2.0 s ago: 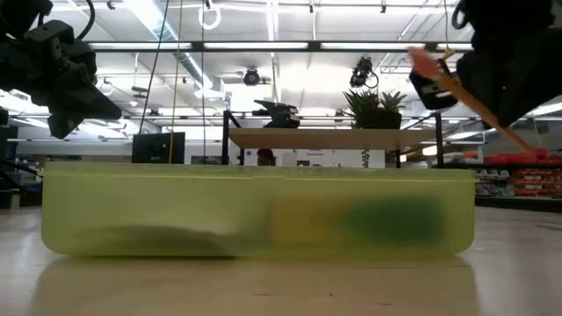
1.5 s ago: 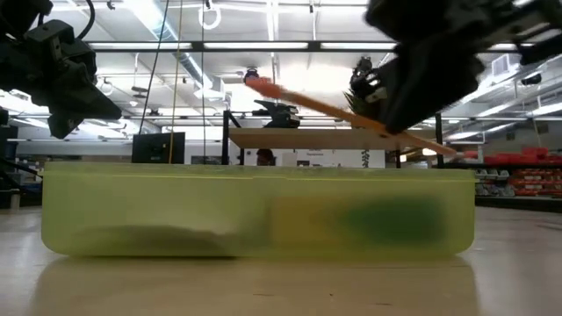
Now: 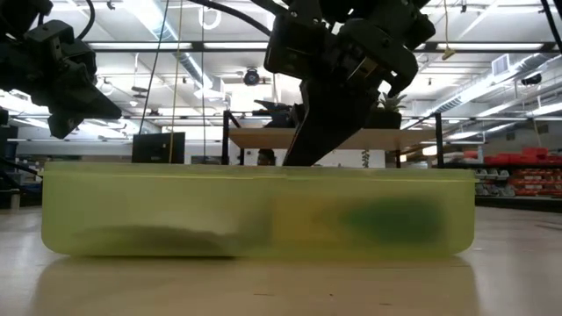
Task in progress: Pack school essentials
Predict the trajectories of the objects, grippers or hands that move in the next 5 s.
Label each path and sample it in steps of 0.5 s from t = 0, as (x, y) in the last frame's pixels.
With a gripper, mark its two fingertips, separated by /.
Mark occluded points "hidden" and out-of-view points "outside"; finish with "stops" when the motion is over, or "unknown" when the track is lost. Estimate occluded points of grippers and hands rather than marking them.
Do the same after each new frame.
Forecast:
pale pink pen: hidden hidden hidden hidden hidden hidden hidden (540, 149) (449, 112) (334, 87) (273, 110)
robot's right gripper: (289, 172)/(286, 174) (324, 93)/(309, 102) (528, 153)/(498, 161) outside outside outside outside (554, 148)/(538, 149) (438, 93)/(427, 94) (283, 53)/(281, 60) (235, 76)/(234, 82)

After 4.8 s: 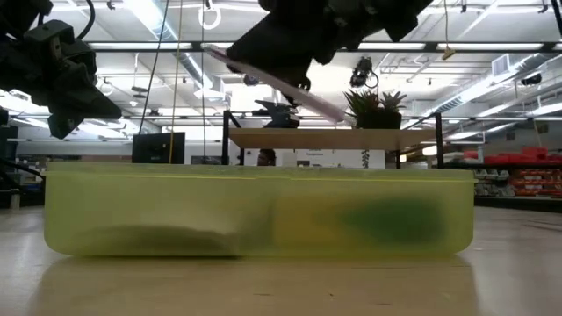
pale pink pen: (275, 83) (270, 150) hidden hidden hidden hidden hidden hidden hidden hidden hidden
robot's right gripper: (236, 54)/(235, 61) (246, 132)/(244, 136) (266, 133)/(261, 142) (297, 83)/(285, 91) (318, 60)/(306, 67) (387, 107)/(359, 116) (401, 113)/(373, 121) (481, 130)/(436, 141) outside outside outside

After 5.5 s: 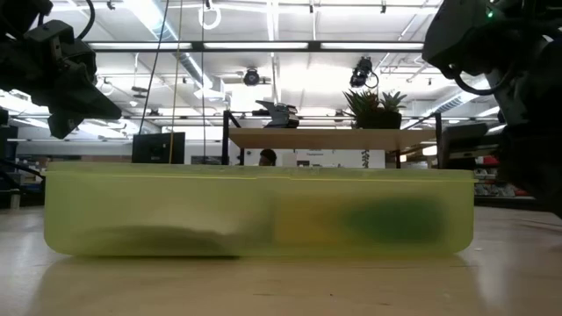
green-handled scissors: hidden hidden (544, 136) hidden hidden hidden (558, 232) (558, 232) (558, 232) hidden hidden
robot's right gripper: outside outside outside/(559, 188) (525, 110)/(493, 113) (480, 89)/(467, 92) outside outside outside/(543, 122) outside/(557, 174) outside outside

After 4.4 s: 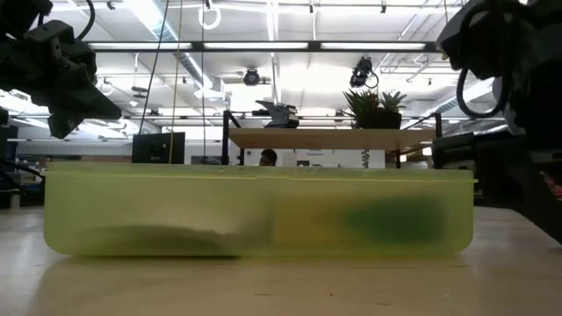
green-handled scissors: hidden hidden hidden hidden (559, 246) (556, 239) (554, 231) (554, 243) (553, 256) stops
robot's right gripper: outside outside outside outside outside outside outside outside outside outside/(532, 166) outside/(518, 189)

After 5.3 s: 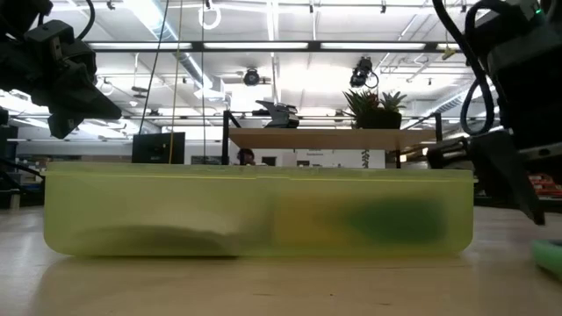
green-handled scissors: (553, 256) (553, 256) (554, 256) (555, 255) (557, 255) (560, 258) (560, 257) (557, 242) (551, 216) (538, 173) (490, 81)
robot's right gripper: outside/(536, 221) outside/(513, 214) outside/(558, 227) outside/(551, 254) outside outside outside outside outside outside/(560, 181) (520, 92)/(470, 102)

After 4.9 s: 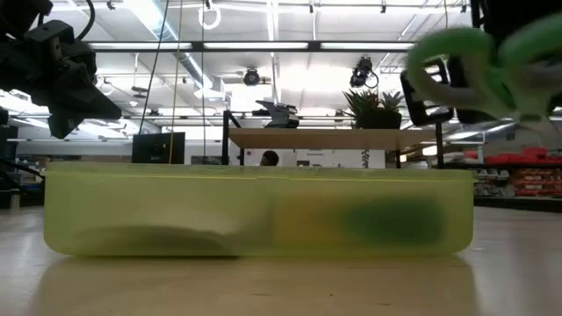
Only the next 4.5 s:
green-handled scissors: (508, 83) (421, 70) (325, 113) (257, 133) (206, 146) hidden (250, 176) (250, 166) (252, 158) (256, 153)
robot's right gripper: (543, 103)/(488, 112) (449, 82)/(414, 91) (364, 124)/(346, 132) (234, 119)/(232, 132) (234, 142)/(235, 152) (251, 158)/(253, 167) (264, 170)/(263, 177) (256, 153)/(257, 165) (241, 142)/(247, 155) (252, 147)/(263, 160)

